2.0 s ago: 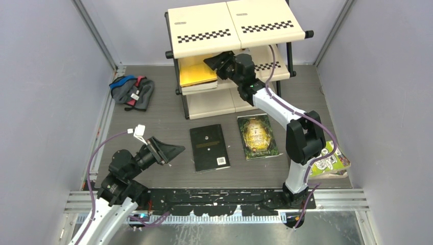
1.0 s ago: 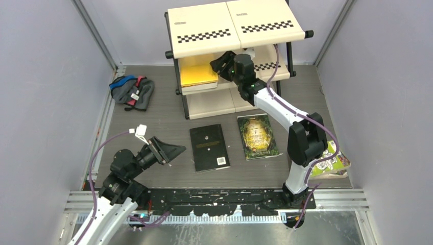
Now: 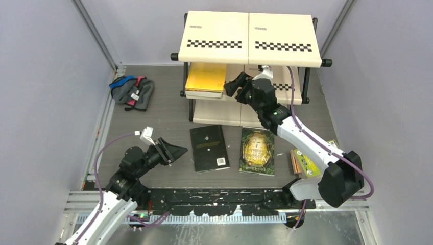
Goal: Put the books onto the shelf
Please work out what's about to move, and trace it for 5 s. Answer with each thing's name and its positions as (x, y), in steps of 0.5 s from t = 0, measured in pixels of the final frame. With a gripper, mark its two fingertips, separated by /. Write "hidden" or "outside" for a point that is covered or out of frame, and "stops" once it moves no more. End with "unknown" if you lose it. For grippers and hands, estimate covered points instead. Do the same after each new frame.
cream three-tier shelf: (249, 66) (250, 66) (250, 67) (251, 68) (251, 68) (251, 68) (251, 68) (251, 68) (251, 67) (250, 63) (246, 58)
robot's left gripper: (182, 150)/(187, 148) (182, 148)/(187, 147) (183, 147)/(188, 145) (183, 146)/(189, 144) (184, 143)/(189, 142) (184, 142)/(189, 141) (184, 142)/(189, 141) (184, 142)/(190, 141) (186, 141)/(191, 140) (188, 139)/(193, 138) (189, 139)/(194, 137)
robot's right gripper: (226, 85)/(239, 90) (226, 86)/(239, 90) (223, 86)/(234, 91) (226, 76)/(233, 83) (234, 76)/(238, 84) (246, 86)/(249, 95) (258, 97)/(261, 106) (260, 99)/(263, 109) (264, 95)/(267, 105) (266, 86)/(267, 93) (261, 76)/(261, 82)

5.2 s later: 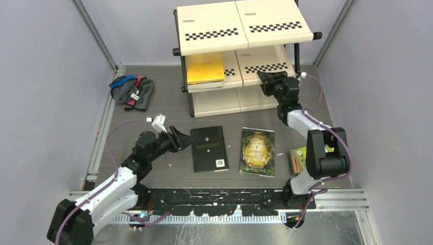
robot's left gripper: (189, 139)/(194, 137) (188, 139)/(194, 138) (187, 142)/(192, 140) (187, 146)/(192, 145) (189, 153)/(193, 152) (191, 151)/(195, 150) (193, 150)/(196, 149) (193, 151)/(196, 150) (182, 147)/(186, 146) (187, 149)/(188, 149) (187, 146)/(188, 146)
robot's right gripper: (258, 73)/(258, 80) (250, 73)/(254, 84) (253, 76)/(258, 87) (241, 105)/(251, 113) (229, 131)/(242, 136) (220, 139)/(234, 143) (213, 144)/(227, 146) (207, 149)/(220, 152) stops

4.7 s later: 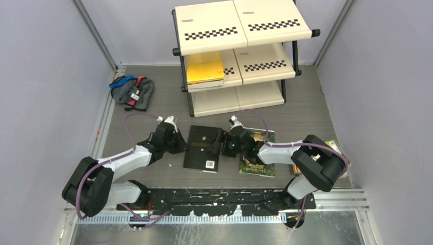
black book with gold moon: (203, 149) (202, 148) (204, 149) (204, 149) (201, 145) (195, 139) (194, 138) (193, 138) (192, 138) (191, 139) (188, 140)
robot's left gripper: (187, 148)/(188, 147) (187, 146)/(188, 146) (188, 146)/(190, 146) (189, 146)/(190, 146) (188, 146)/(189, 146) (190, 151)/(190, 151) (191, 159)/(191, 159) (190, 159)/(191, 159) (183, 157)/(186, 157) (172, 143)/(177, 142) (166, 118)/(175, 115)
robot's right gripper: (207, 150)/(219, 152) (207, 149)/(218, 152) (208, 153)/(219, 156) (209, 151)/(219, 154) (207, 148)/(218, 151) (190, 130)/(198, 132) (182, 133)/(191, 133) (181, 134)/(188, 134) stops

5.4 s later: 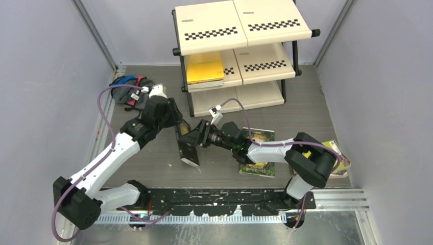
black book with gold moon: (187, 141) (169, 152) (168, 152) (168, 152) (168, 152) (170, 152) (172, 152) (173, 154) (174, 155) (178, 157) (184, 157)
robot's left gripper: (172, 117)/(181, 115) (169, 126)/(176, 124) (156, 141)/(160, 138) (146, 145)/(148, 142) (145, 153)/(146, 150) (149, 149)/(150, 146) (156, 149)/(156, 147) (154, 152)/(155, 151) (155, 154)/(156, 152) (161, 153)/(162, 152) (167, 152)/(168, 151)
robot's right gripper: (180, 138)/(187, 138) (185, 144)/(194, 145) (190, 149)/(201, 149) (188, 148)/(200, 149) (185, 143)/(197, 144) (184, 144)/(197, 145) (180, 147)/(192, 148) (180, 146)/(190, 149) (182, 148)/(190, 151) (187, 152)/(195, 155) (193, 150)/(201, 154)

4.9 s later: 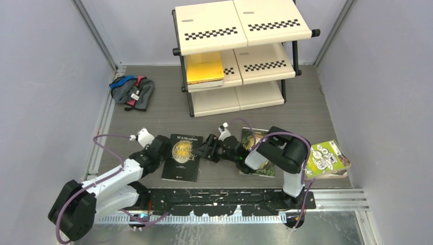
black book with gold moon: (182, 158) (193, 153) (199, 147) (202, 147) (203, 150) (206, 151) (207, 150) (205, 148) (201, 147) stops
robot's left gripper: (165, 152)/(167, 151) (174, 153)/(175, 151) (184, 155)/(185, 154) (187, 158)/(189, 156) (188, 157)/(190, 156) (184, 154)/(189, 151) (178, 160)/(185, 154) (183, 155)/(189, 148) (186, 152)/(191, 144) (188, 146)/(190, 144) (187, 144)/(188, 142)
robot's right gripper: (192, 152)/(199, 155) (200, 139)/(207, 144) (199, 130)/(207, 134) (201, 137)/(212, 140) (202, 141)/(211, 143) (205, 144)/(207, 145) (211, 142)/(212, 142) (209, 140)/(209, 141) (205, 139)/(206, 140) (204, 139)/(205, 140) (207, 135)/(213, 140)

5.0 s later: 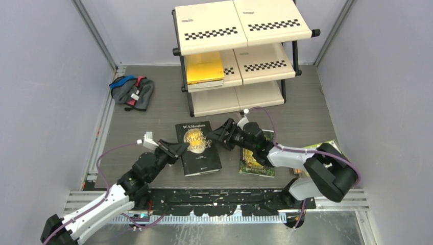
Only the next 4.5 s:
black book with gold moon: (198, 148) (199, 147) (199, 144) (198, 138) (197, 134) (198, 135) (201, 136) (203, 136) (205, 135) (207, 136)
robot's left gripper: (187, 144)/(187, 143) (186, 145)/(188, 143) (189, 137)/(191, 135) (187, 131)/(188, 129) (186, 131)/(187, 130) (186, 132)/(187, 130) (190, 133)/(190, 132) (193, 133)/(193, 131) stops
robot's right gripper: (207, 135)/(213, 141) (221, 135)/(230, 140) (228, 144)/(238, 150) (224, 142)/(231, 149) (223, 141)/(229, 149) (218, 143)/(224, 150) (216, 143)/(222, 150) (213, 142)/(217, 147) (215, 139)/(216, 140) (219, 141)/(219, 143)

